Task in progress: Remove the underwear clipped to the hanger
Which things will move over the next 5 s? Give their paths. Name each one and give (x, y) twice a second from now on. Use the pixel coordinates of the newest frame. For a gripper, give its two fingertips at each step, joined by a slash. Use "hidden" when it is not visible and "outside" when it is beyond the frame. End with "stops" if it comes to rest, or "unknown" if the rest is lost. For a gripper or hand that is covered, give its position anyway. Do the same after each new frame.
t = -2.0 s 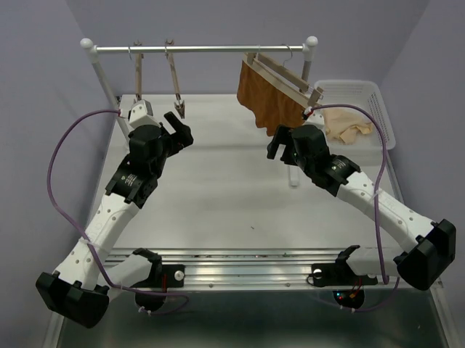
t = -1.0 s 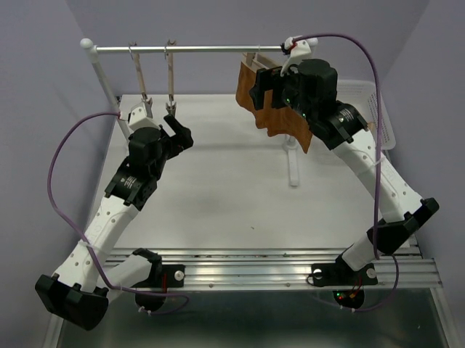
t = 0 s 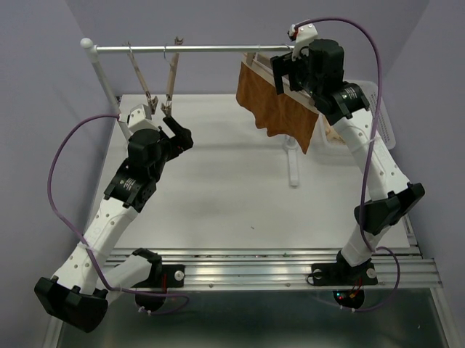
brown underwear with beige waistband: (276, 104) (276, 104) (274, 104) (269, 103) (268, 102) (270, 102) (274, 104) (279, 121) (264, 143) (256, 148) (258, 150)
wooden clip hanger: (284, 74) (284, 74) (282, 74) (280, 73) (278, 72) (281, 70) (284, 75) (284, 100) (271, 124) (260, 134) (262, 136)
robot's left gripper: (166, 142)/(189, 131) (166, 142)/(189, 131) (165, 142)/(187, 130) (164, 142)/(186, 130) (163, 143)/(186, 130) (164, 142)/(186, 130) (165, 142)/(188, 130) (170, 143)/(191, 131) (184, 148)/(200, 135) (204, 154)/(213, 138) (211, 150)/(218, 132)
robot's right gripper: (275, 76)/(304, 65) (272, 84)/(298, 73) (271, 80)/(289, 72) (275, 78)/(281, 75) (276, 74)/(278, 74) (280, 73)/(282, 72) (282, 76)/(285, 75) (284, 99)/(286, 97) (265, 130)/(266, 128) (263, 133)/(264, 131) (264, 135)/(265, 133)

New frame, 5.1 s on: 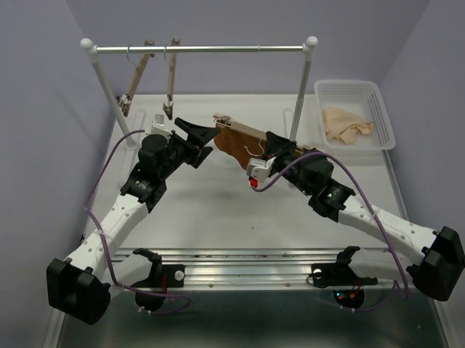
brown underwear with beige waistband: (259, 151) (261, 154) (264, 159) (265, 159) (266, 159) (267, 160) (268, 163) (264, 162) (264, 162) (261, 163) (253, 169)
wooden clip hanger: (263, 136) (264, 142) (264, 148) (264, 148) (262, 148) (261, 148) (260, 151) (258, 151) (258, 151) (256, 152) (252, 157)
robot's left gripper: (212, 147)/(219, 129) (215, 138)/(221, 120) (216, 139)/(223, 122) (217, 140)/(223, 124) (217, 140)/(223, 125) (216, 142)/(221, 128) (215, 144)/(220, 130) (216, 143)/(219, 132) (216, 142)/(218, 136) (214, 144)/(216, 137) (209, 149)/(212, 143)
robot's right gripper: (265, 135)/(265, 133) (262, 140)/(263, 138) (262, 145)/(262, 143) (262, 146)/(262, 144) (259, 145)/(259, 143) (259, 147)/(259, 145) (258, 149)/(257, 147) (256, 148)/(256, 147) (257, 149)/(257, 147) (256, 150)/(256, 148) (248, 156)/(248, 154)

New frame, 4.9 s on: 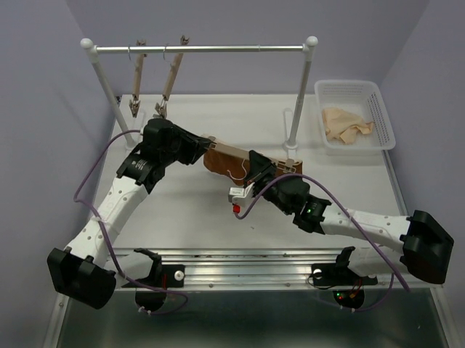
wooden clip hanger: (251, 157) (252, 159) (251, 159) (250, 159) (249, 159) (249, 159) (249, 160) (247, 161) (246, 164) stops
robot's left gripper: (207, 148)/(210, 141) (209, 154)/(216, 140) (208, 151)/(213, 141) (211, 143)/(211, 143) (204, 156)/(214, 135) (202, 163)/(212, 142) (205, 159)/(211, 146) (207, 162)/(211, 151) (205, 162)/(207, 155) (202, 163)/(206, 155) (202, 164)/(207, 151)
robot's right gripper: (248, 154)/(248, 152) (248, 157)/(248, 155) (248, 157)/(248, 155) (248, 158)/(248, 157) (248, 158)/(248, 157) (248, 158)/(248, 157) (247, 159)/(246, 158) (246, 160)/(246, 158) stops

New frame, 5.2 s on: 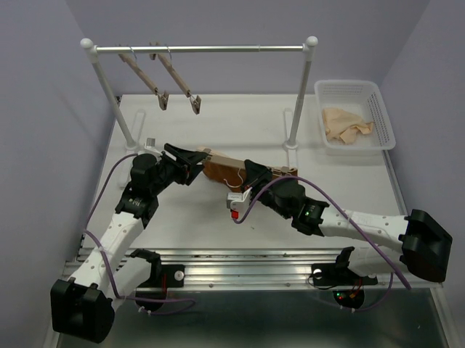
brown underwear with beige waistband: (248, 175) (248, 175) (248, 175) (248, 176) (250, 177) (251, 178) (247, 176) (234, 174) (231, 185) (238, 191) (243, 194)
wooden clip hanger: (244, 165) (244, 164) (243, 164) (243, 165) (243, 166) (243, 167) (241, 164) (235, 157) (235, 162) (245, 165) (247, 167)
robot's left gripper: (202, 165)/(205, 153) (201, 160)/(202, 151) (201, 159)/(202, 153) (201, 163)/(203, 152) (201, 162)/(203, 154) (201, 161)/(202, 155) (199, 160)/(200, 154) (188, 147)/(198, 134) (178, 137)/(193, 129) (193, 116)/(209, 125) (200, 141)/(211, 150)
robot's right gripper: (244, 163)/(244, 161) (244, 162)/(244, 161) (244, 162)/(244, 161) (244, 163)/(244, 161) (243, 164)/(243, 162) (241, 165)/(241, 163) (241, 165)/(241, 163) (226, 146)/(226, 143) (232, 164)/(234, 161) (244, 169)/(245, 166) (248, 170)/(248, 168)

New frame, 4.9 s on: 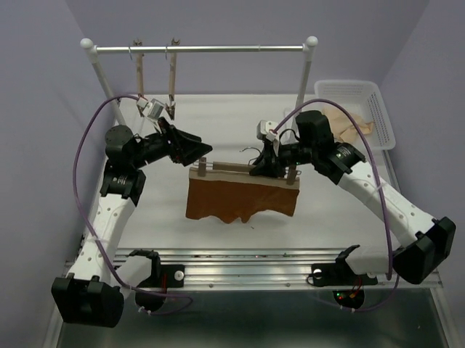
brown underwear with beige waistband: (243, 194) (244, 191) (243, 185) (241, 190) (243, 190) (278, 190) (269, 183) (265, 189) (263, 197) (260, 202) (256, 201)
wooden clip hanger: (247, 168) (246, 164) (244, 161) (243, 162) (244, 164) (245, 161) (244, 142) (243, 132) (239, 132) (234, 138) (229, 136)
robot's left gripper: (201, 138)/(212, 146) (200, 157)/(212, 161) (200, 163)/(210, 169) (201, 164)/(208, 170) (204, 165)/(205, 166) (205, 164)/(207, 166) (187, 153)/(203, 153) (193, 141)/(205, 142) (219, 132)/(227, 132) (225, 122)/(226, 122) (223, 118)/(223, 118)
robot's right gripper: (248, 173)/(248, 171) (248, 168)/(248, 165) (246, 163)/(245, 161) (244, 165)/(244, 163) (244, 167)/(244, 165) (245, 167)/(245, 164) (243, 145)/(244, 142) (241, 138)/(242, 137) (238, 141)/(238, 140) (232, 147)/(233, 146) (231, 147)/(242, 141)

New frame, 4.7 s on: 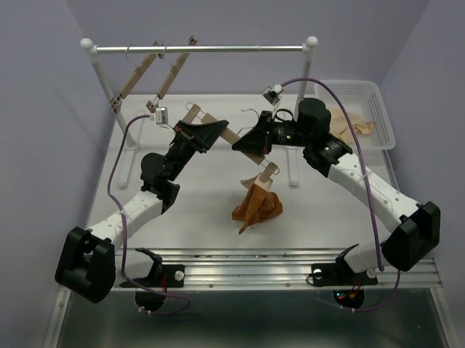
brown underwear with beige waistband: (258, 203) (255, 200) (253, 198) (251, 196) (252, 195) (254, 193) (256, 188) (256, 184) (256, 181) (260, 178) (265, 177)
wooden clip hanger: (232, 138) (226, 135) (222, 134) (219, 134) (218, 135) (221, 135) (227, 129) (229, 124) (231, 119) (239, 114) (247, 110)
robot's left gripper: (225, 120)/(225, 120) (219, 118)/(219, 118) (214, 118)/(214, 118) (208, 119)/(209, 119) (207, 119)/(207, 119) (211, 122)/(212, 119) (233, 132)/(237, 123) (238, 148)/(242, 142) (252, 152)/(256, 150) (263, 159)/(264, 149) (266, 156)/(266, 146)
robot's right gripper: (232, 146)/(233, 145) (241, 146)/(255, 141) (261, 155)/(274, 153) (254, 155)/(258, 153) (254, 154)/(256, 153) (255, 149)/(258, 148) (258, 143)/(260, 143) (258, 138)/(261, 139) (259, 130)/(262, 132) (262, 128)/(266, 130) (266, 126)/(270, 128)

